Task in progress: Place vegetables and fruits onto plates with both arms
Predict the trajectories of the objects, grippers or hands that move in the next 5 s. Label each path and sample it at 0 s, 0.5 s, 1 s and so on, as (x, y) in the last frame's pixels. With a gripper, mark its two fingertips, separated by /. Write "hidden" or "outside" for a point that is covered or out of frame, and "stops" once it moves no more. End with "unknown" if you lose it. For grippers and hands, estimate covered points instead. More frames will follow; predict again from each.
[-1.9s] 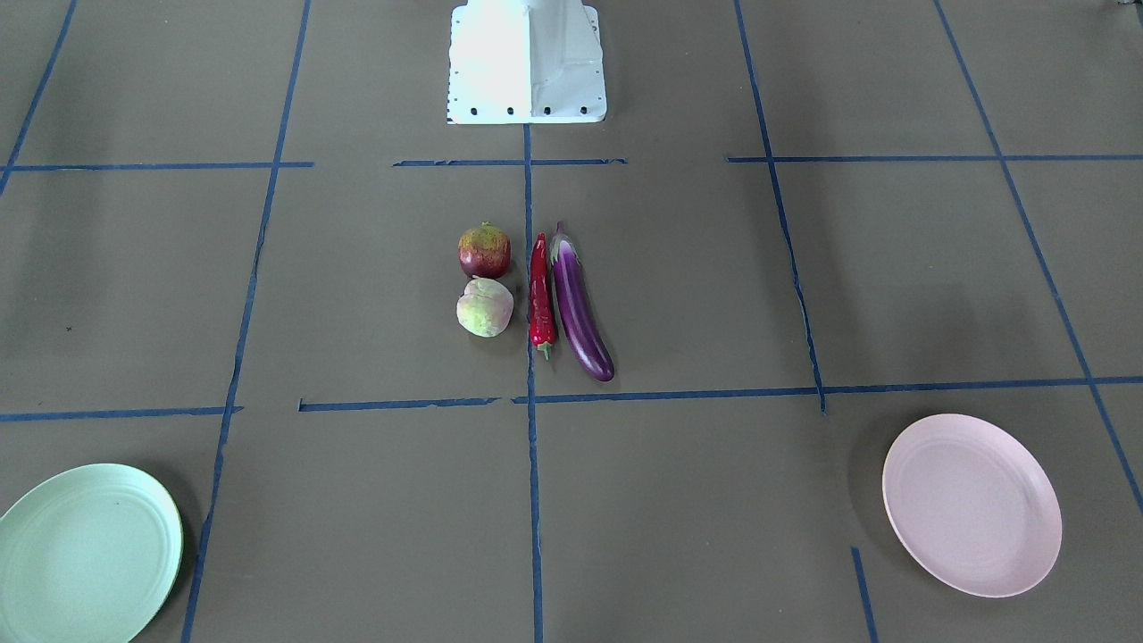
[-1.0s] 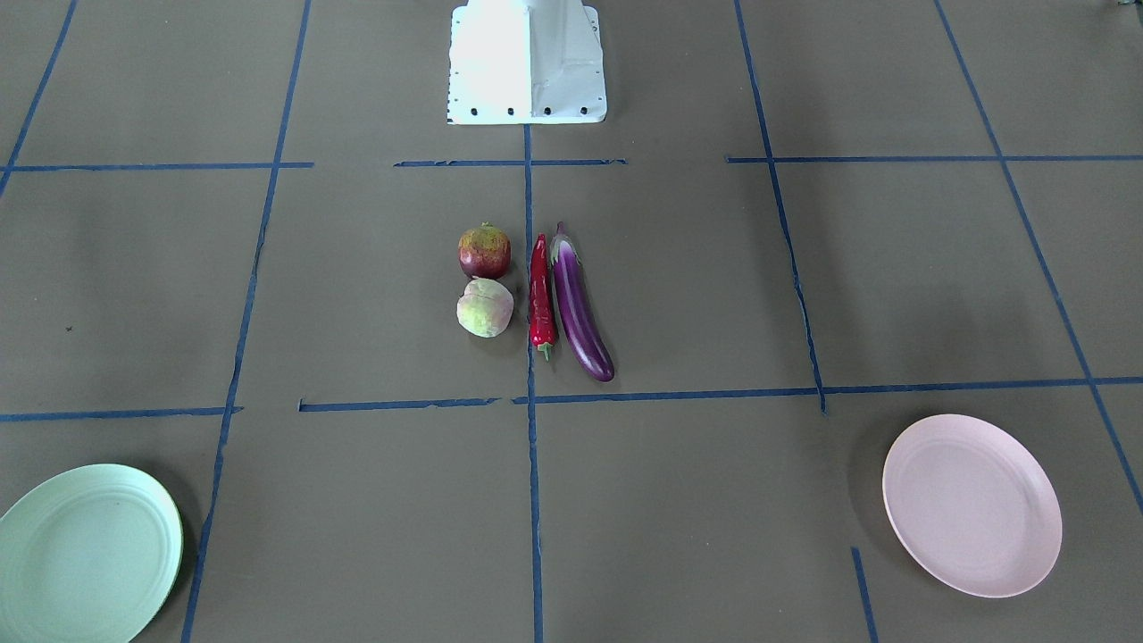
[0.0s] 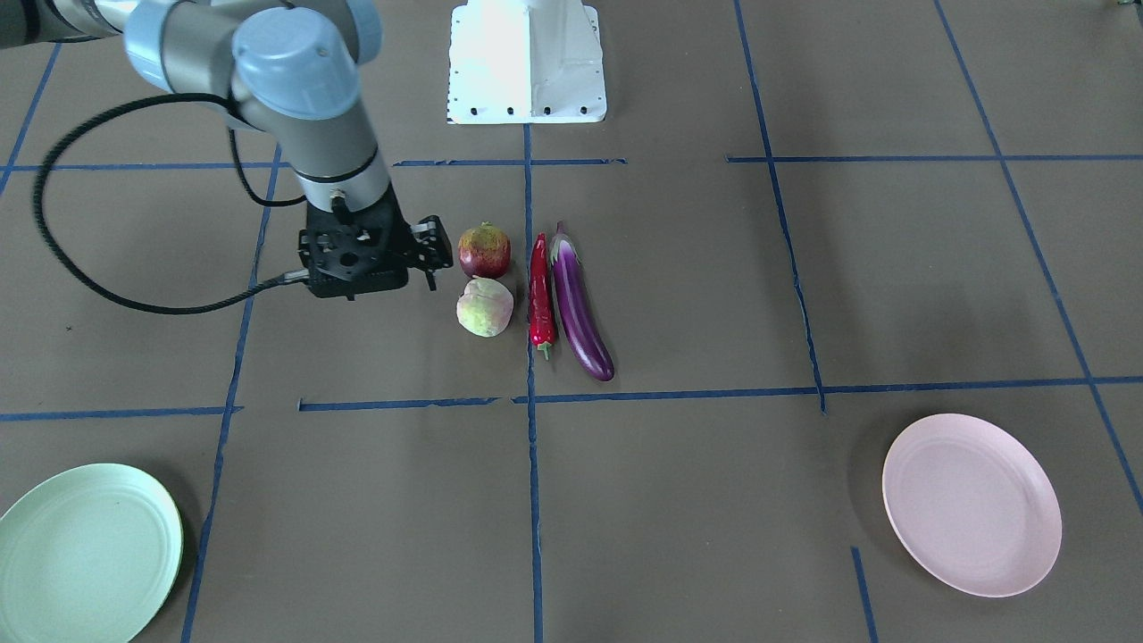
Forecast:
pale green-pink peach: (484, 307) (484, 307) (483, 313) (481, 320) (420, 360) (279, 447) (116, 516) (64, 524) (67, 506) (80, 498) (90, 497)
robot's right gripper: (425, 284)/(351, 294) (507, 308)/(439, 313) (514, 305)/(451, 309) (511, 306)/(453, 310) (487, 337)/(429, 343) (325, 427)/(252, 446) (128, 516)/(49, 546) (73, 500)/(0, 527) (87, 502)/(1, 531) (122, 502)/(32, 528) (13, 483)/outside

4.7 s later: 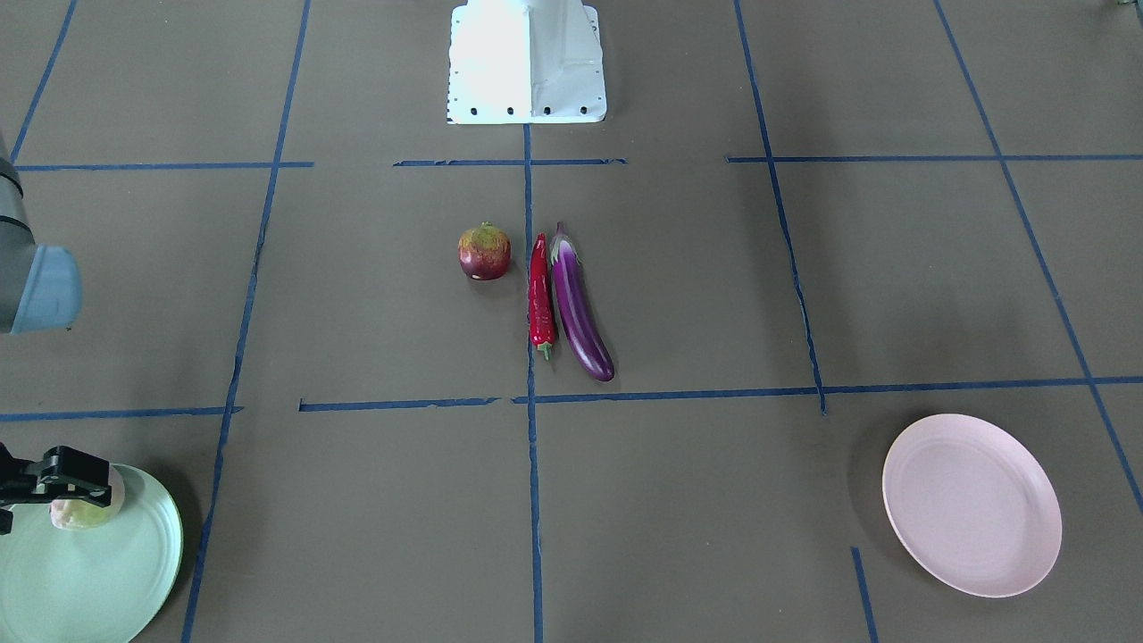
purple eggplant: (579, 307) (579, 307) (579, 307) (579, 307) (579, 307) (579, 307) (581, 310) (592, 320) (639, 345) (765, 403) (892, 462)
robot's left gripper: outside outside (1139, 242)/(1065, 226) (908, 262)/(842, 253) (720, 296)/(659, 307) (632, 302)/(577, 318) (608, 303)/(559, 318) (601, 306)/(565, 317) (639, 350)/(618, 356) (857, 449)/(832, 454) (999, 511)/(974, 514)
robot's right gripper: (104, 498)/(12, 523) outside outside outside stops

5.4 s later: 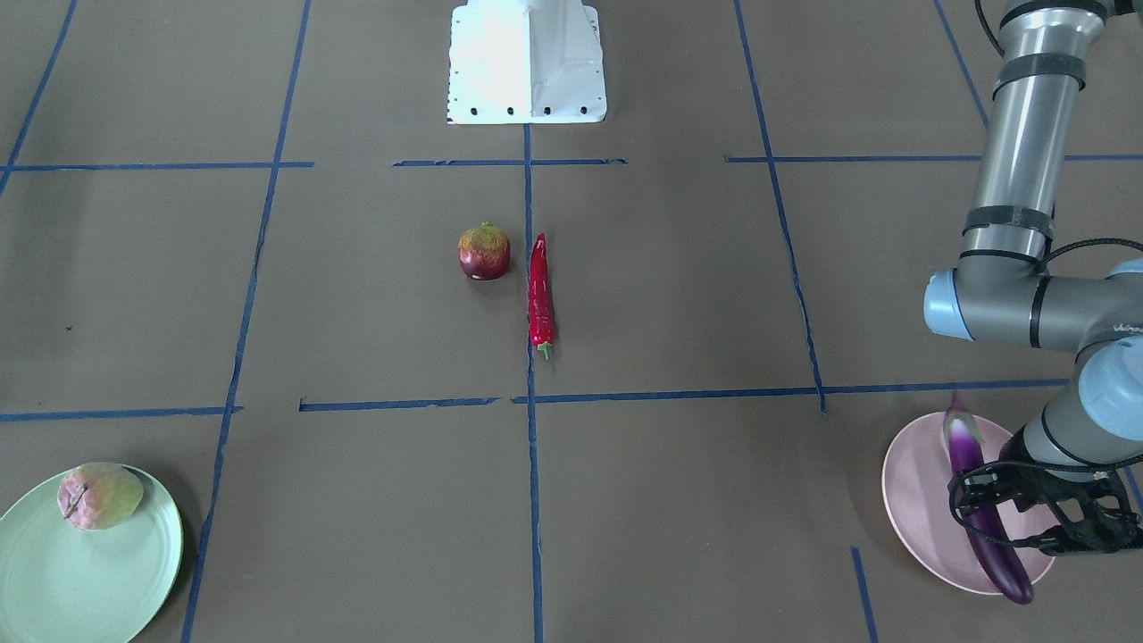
red pomegranate: (484, 252) (484, 252) (484, 252) (484, 252) (484, 252) (484, 252) (481, 255) (460, 271) (316, 373) (172, 474) (100, 523)
robot's left gripper: (1014, 507)/(968, 510) (1057, 482)/(988, 479) (1073, 473)/(1005, 468) (1068, 462)/(999, 458) (1020, 415)/(952, 419) (981, 387)/(915, 392) (977, 386)/(911, 391) (975, 385)/(909, 390) (965, 379)/(900, 383) (921, 367)/(857, 371) (911, 365)/(848, 369)
robot's right gripper: outside outside (176, 283)/(99, 302) (401, 250)/(330, 259) (485, 233)/(420, 236) (507, 248)/(445, 249) (506, 252)/(446, 252) (501, 260)/(451, 260) (428, 324)/(367, 331) (186, 470)/(106, 494) (70, 552)/outside

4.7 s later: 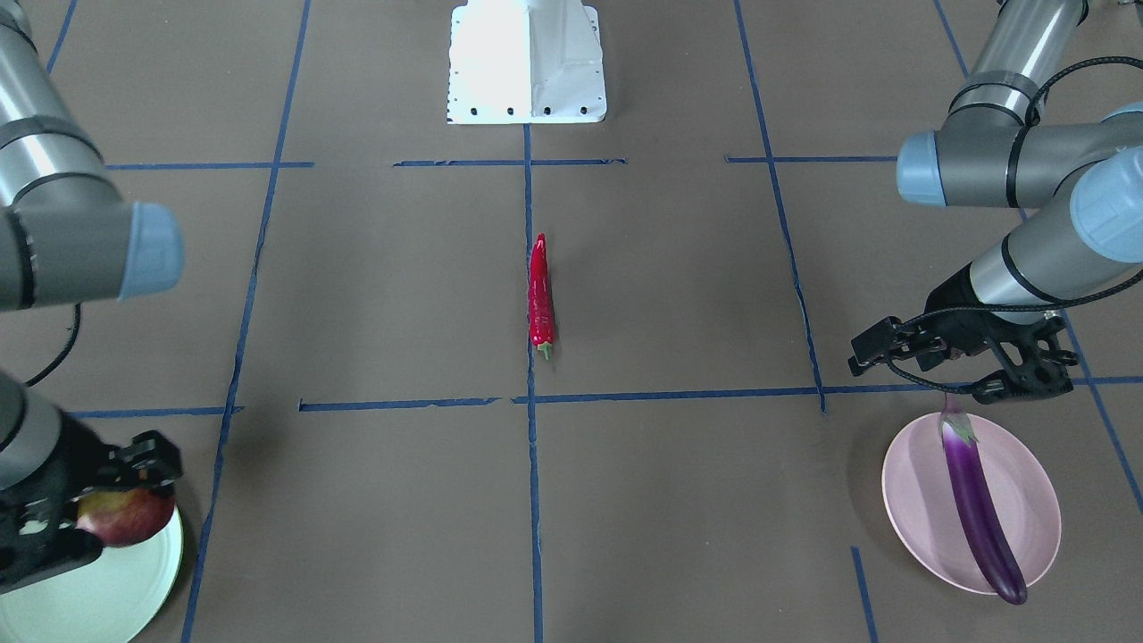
red pomegranate: (123, 509) (87, 530) (52, 551) stops
red chili pepper: (541, 298) (541, 298) (541, 298) (541, 298) (541, 298) (541, 298) (543, 298) (546, 298) (642, 355) (803, 445) (962, 526)
robot's left gripper: (915, 365)/(851, 369) (909, 365)/(845, 368) (888, 361)/(825, 365) (785, 332)/(724, 340) (638, 275)/(578, 288) (564, 260)/(509, 270) (558, 263)/(512, 272) (547, 266)/(529, 269) (601, 301)/(586, 305) (823, 414)/(806, 419) (981, 487)/(960, 489)
robot's right gripper: (123, 516)/(41, 544) (61, 555)/outside (57, 561)/outside outside outside outside outside outside outside outside outside

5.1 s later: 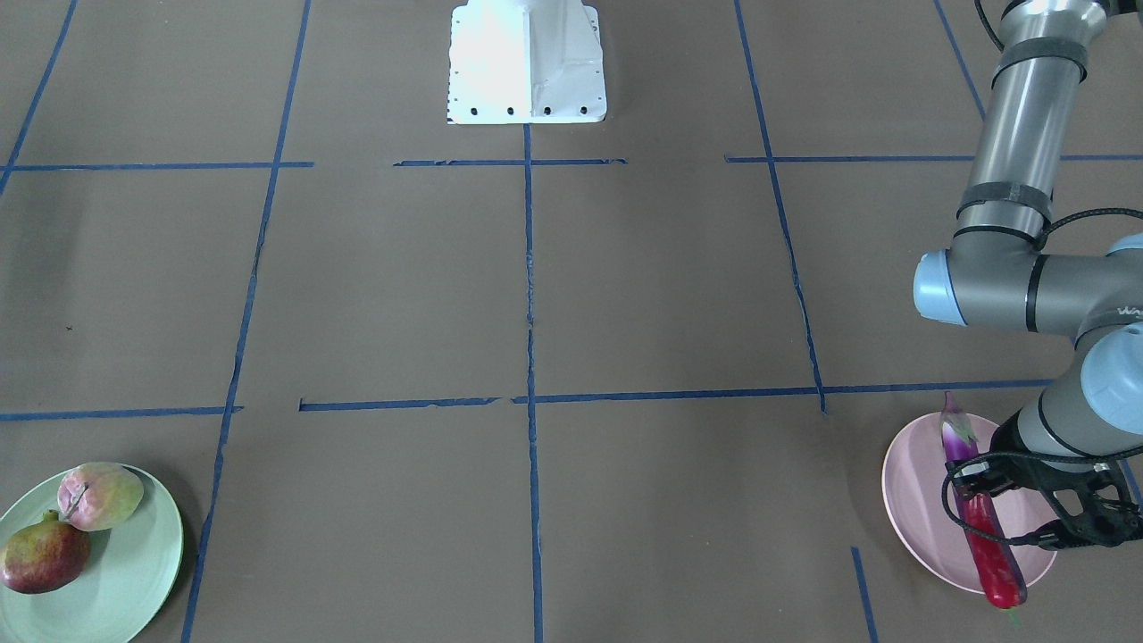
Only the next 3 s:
red chili pepper: (988, 539) (971, 532) (955, 525) stops
robot's left gripper: (987, 492)/(966, 494) (1006, 479)/(936, 484) (1076, 431)/(1004, 424) outside/(1123, 321) outside outside outside

